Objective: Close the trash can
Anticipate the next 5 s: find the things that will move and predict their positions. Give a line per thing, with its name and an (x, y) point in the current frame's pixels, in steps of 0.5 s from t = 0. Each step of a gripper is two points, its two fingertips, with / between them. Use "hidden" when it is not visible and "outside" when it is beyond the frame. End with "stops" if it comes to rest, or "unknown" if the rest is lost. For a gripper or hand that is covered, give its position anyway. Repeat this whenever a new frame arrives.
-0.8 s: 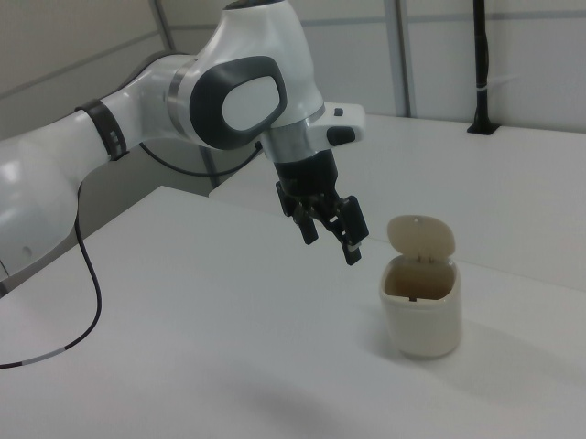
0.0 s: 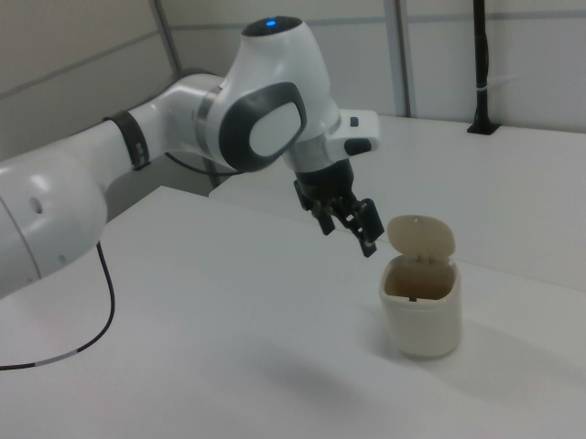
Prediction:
beige trash can lid: (421, 238) (421, 238) (421, 238) (421, 240) (420, 243) (419, 246) (419, 263) (418, 272) (418, 275) stops
gripper: (371, 253)/(333, 233) (405, 216)/(373, 198) (422, 206)/(407, 198) (425, 208)/(425, 208) (423, 212)/(422, 212) (421, 234)/(421, 234) (412, 262)/(412, 262) (411, 281)/(411, 281) (411, 286)/(410, 286) (410, 287)/(410, 287) (401, 273)/(389, 266)

